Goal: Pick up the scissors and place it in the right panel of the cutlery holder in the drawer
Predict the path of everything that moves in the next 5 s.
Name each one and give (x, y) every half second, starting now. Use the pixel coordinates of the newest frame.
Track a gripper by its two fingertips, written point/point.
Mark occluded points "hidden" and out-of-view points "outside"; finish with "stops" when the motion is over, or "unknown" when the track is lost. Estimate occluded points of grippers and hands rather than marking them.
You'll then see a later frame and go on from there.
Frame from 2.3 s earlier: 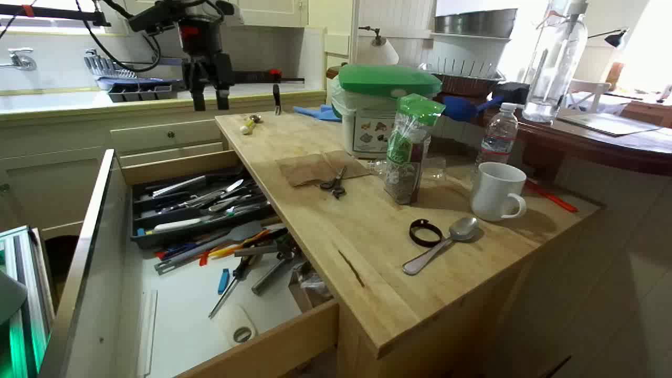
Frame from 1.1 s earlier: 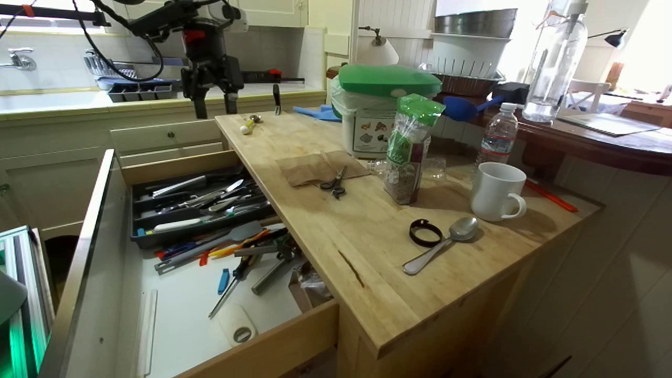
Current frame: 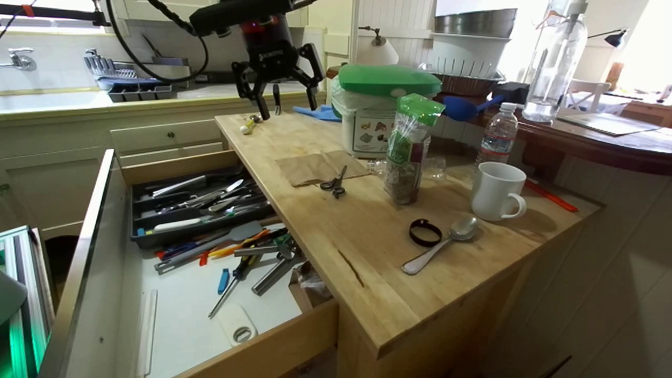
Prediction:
gripper: (313, 110)/(269, 120) (320, 131)/(277, 134) (337, 136)/(295, 135) (348, 140)/(307, 138) (357, 164)/(320, 158) (358, 176)/(325, 168) (375, 124)/(339, 122) (370, 126)/(334, 123) (360, 142)/(324, 136) (364, 170)/(327, 163) (364, 173)/(329, 170)

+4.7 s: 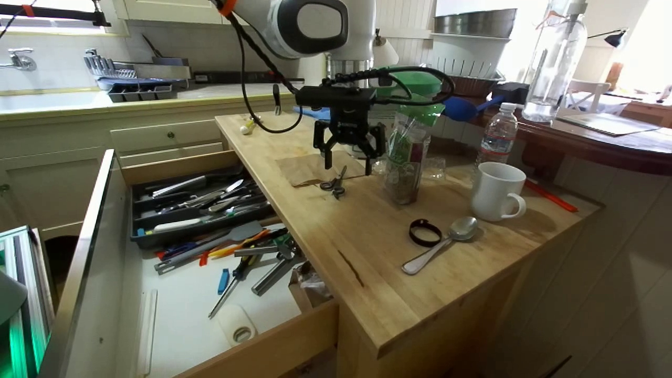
dark-handled scissors: (336, 183) (336, 183) (336, 183) (336, 183) (336, 183) (337, 183) (339, 183) (336, 178) (318, 161) (298, 149) (281, 138)
gripper: (367, 175)/(330, 169) (362, 170)/(328, 167) (361, 177)/(327, 174) (359, 183)/(331, 180) (357, 183)/(329, 180) (353, 183)/(330, 181) (346, 183)/(338, 182) (344, 177)/(336, 176) (327, 158)/(318, 157) (304, 152)/(295, 152) (291, 135)/(283, 136)

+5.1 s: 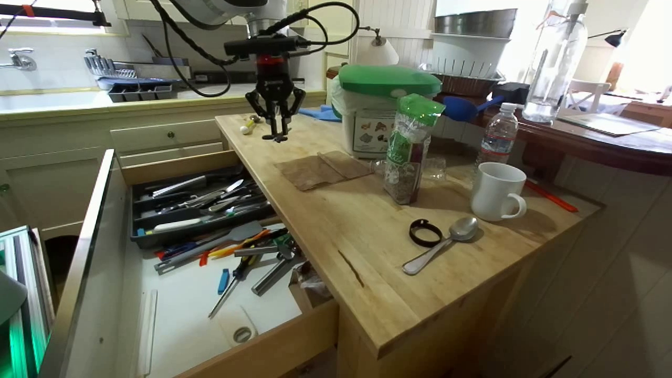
dark-handled scissors: (277, 135) (251, 149) (225, 163) (220, 173) (217, 183) (228, 184) (234, 185) (209, 186) (197, 195) (197, 196) (207, 197)
gripper: (286, 135)/(277, 136) (245, 154)/(238, 153) (225, 168)/(219, 166) (225, 175)/(218, 173) (224, 185)/(215, 182) (242, 187)/(234, 184) (242, 186)/(234, 184) (216, 186)/(209, 184) (200, 198)/(194, 196) (201, 198)/(197, 196) (209, 199)/(208, 196)

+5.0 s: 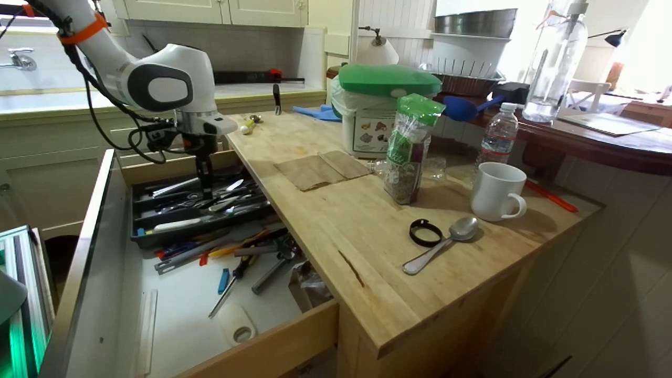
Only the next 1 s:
dark-handled scissors: (207, 197) (224, 204) (223, 206)
gripper: (209, 199)/(208, 196) (227, 206)/(224, 201) (231, 200)/(214, 191)

